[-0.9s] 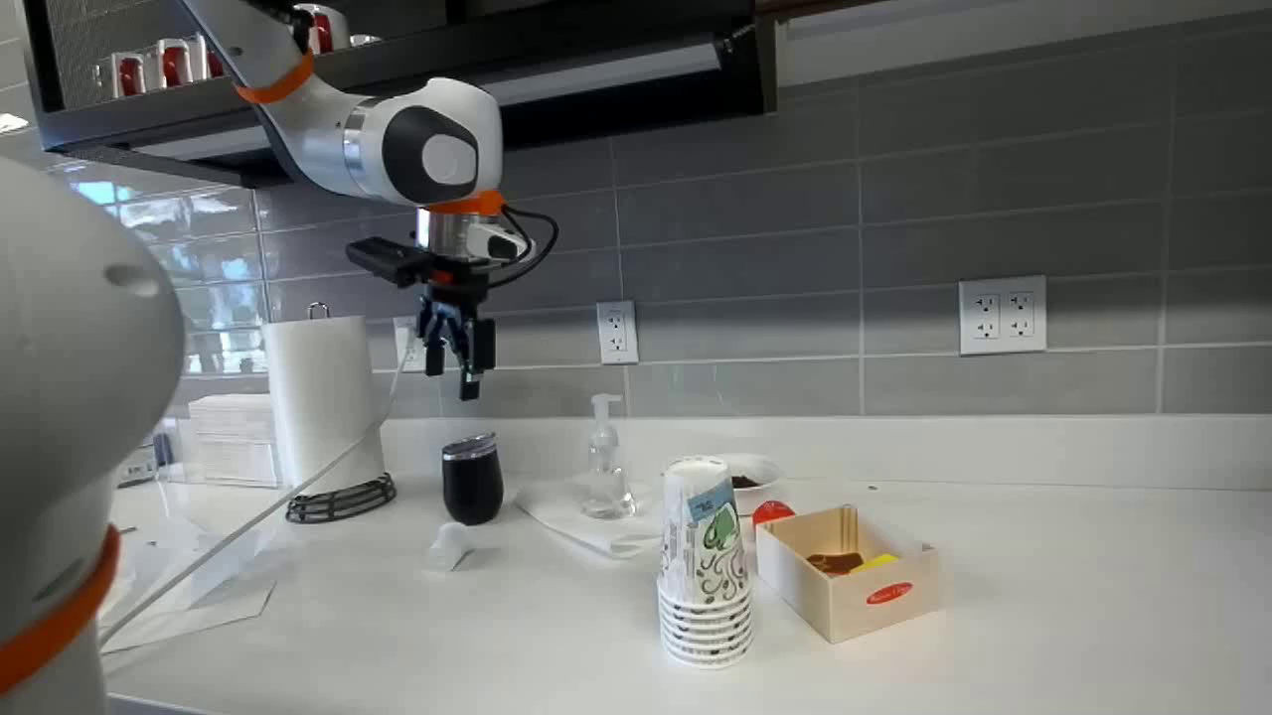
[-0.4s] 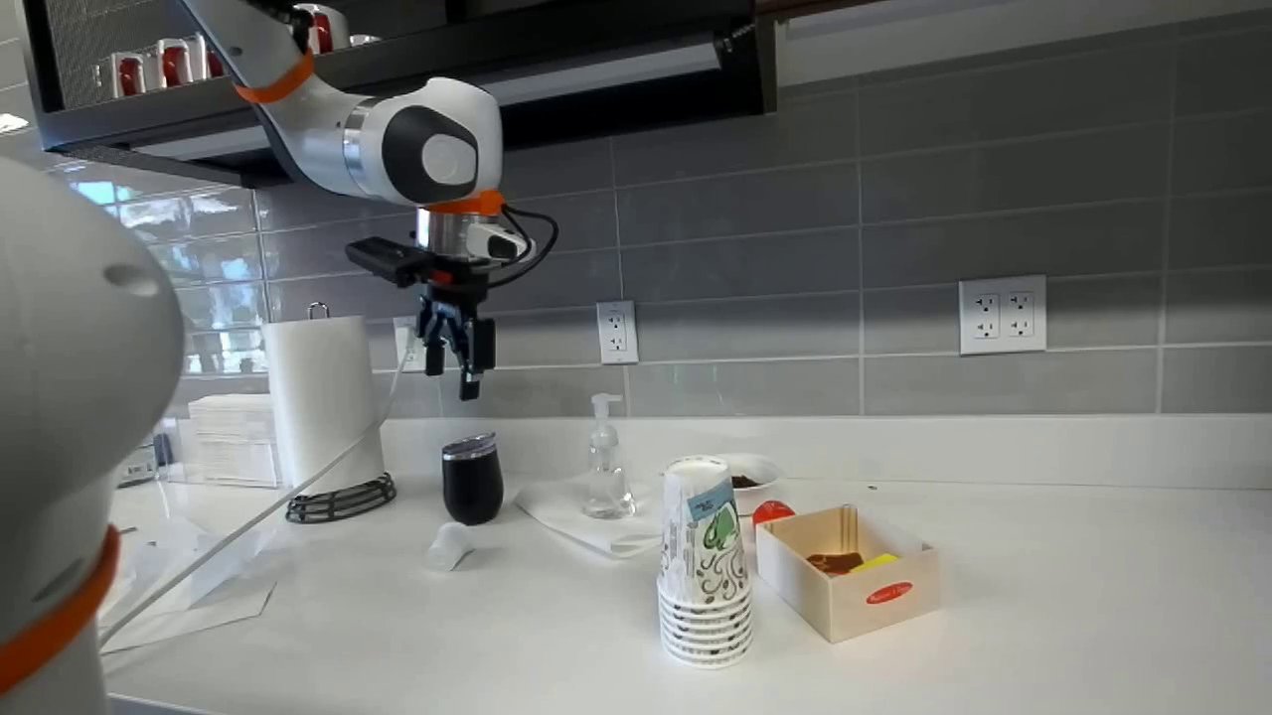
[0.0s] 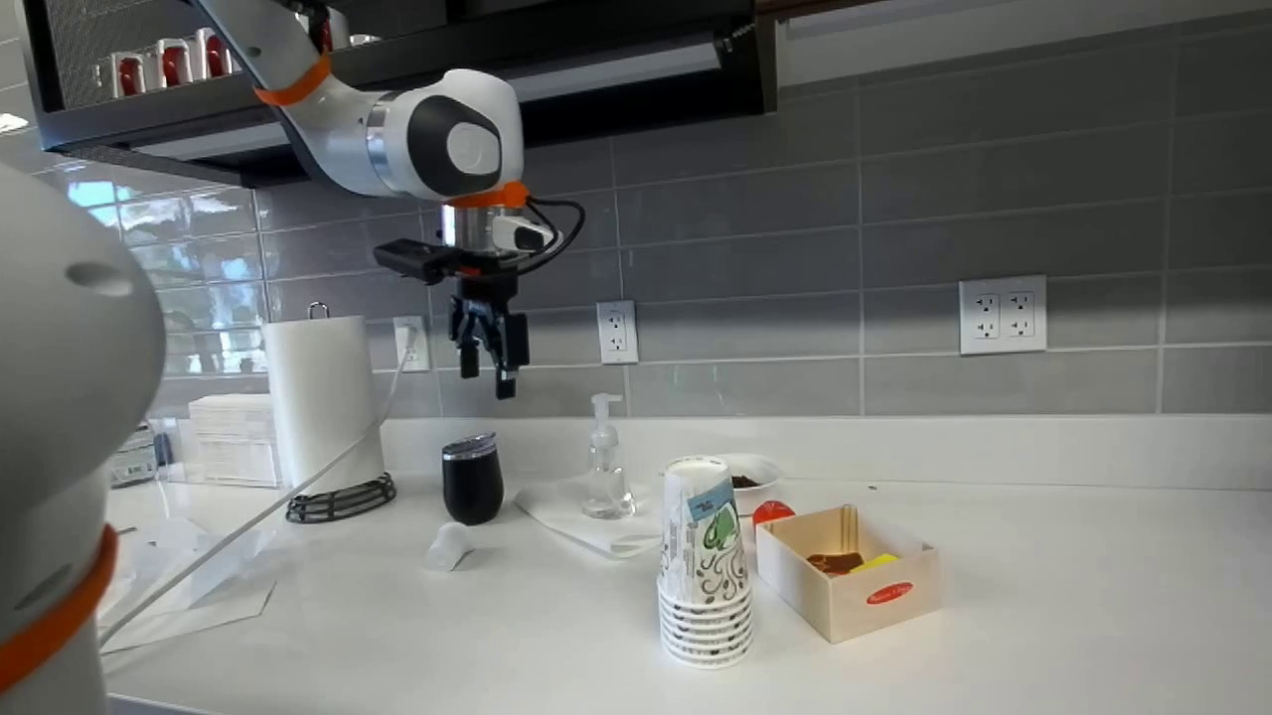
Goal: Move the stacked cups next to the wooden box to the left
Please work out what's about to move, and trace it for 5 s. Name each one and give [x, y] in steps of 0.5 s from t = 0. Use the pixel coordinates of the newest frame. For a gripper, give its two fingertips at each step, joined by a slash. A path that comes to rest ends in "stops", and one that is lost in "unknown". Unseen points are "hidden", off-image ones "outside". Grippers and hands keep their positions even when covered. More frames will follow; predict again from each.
gripper: [509, 397]/[473, 380] [557, 353]/[525, 344] [583, 348]/[565, 343] [644, 381]/[631, 368] [707, 407]/[691, 379] [707, 470]/[692, 433] [700, 484]/[687, 445] [699, 494]/[687, 454] [704, 500]/[690, 458] [706, 515]/[693, 471] [707, 533]/[694, 487]

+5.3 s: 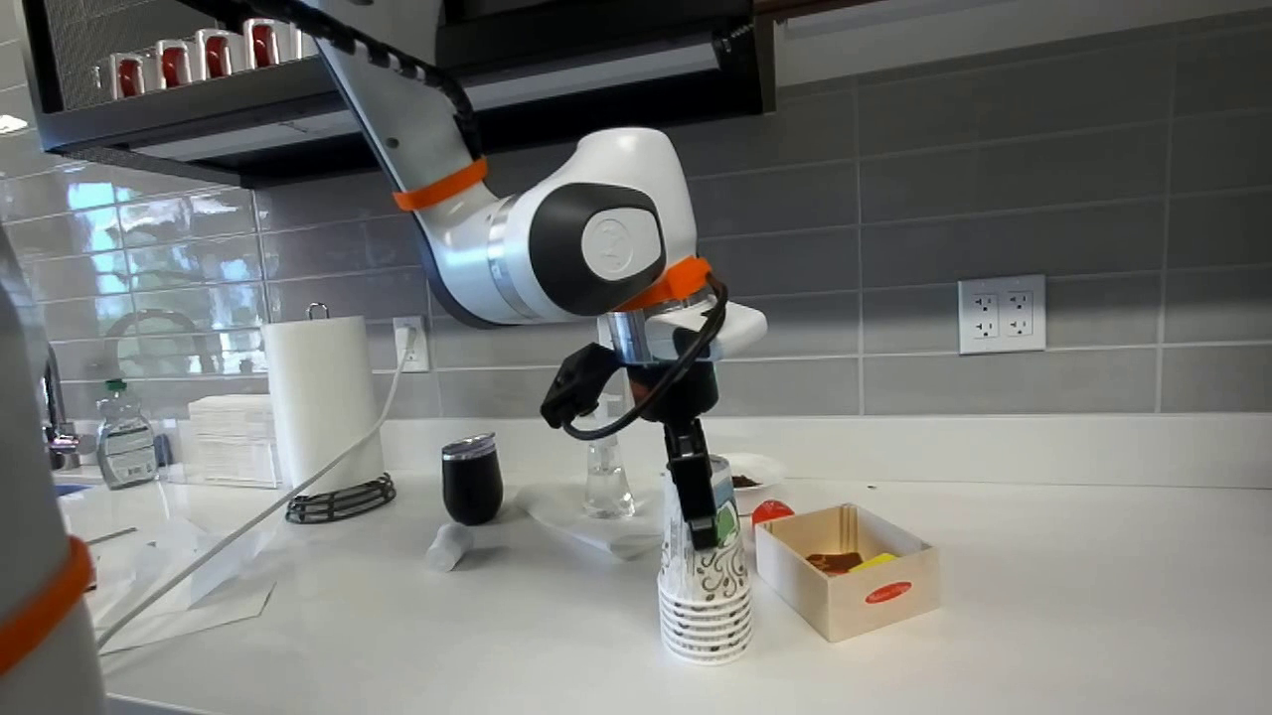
stack of patterned paper cups: [704, 562] [697, 555] [664, 533] [565, 508] [458, 509] [394, 522] [350, 530] [356, 523] [364, 520] stops
gripper: [709, 541]/[698, 500] [712, 538]/[700, 499] [680, 509]/[667, 476] [575, 482]/[564, 455] [469, 485]/[458, 462] [397, 496]/[380, 475] [364, 507]/[341, 488] [369, 503]/[338, 488] [377, 490]/[333, 478] [388, 465]/[348, 453] [428, 418]/[392, 411]

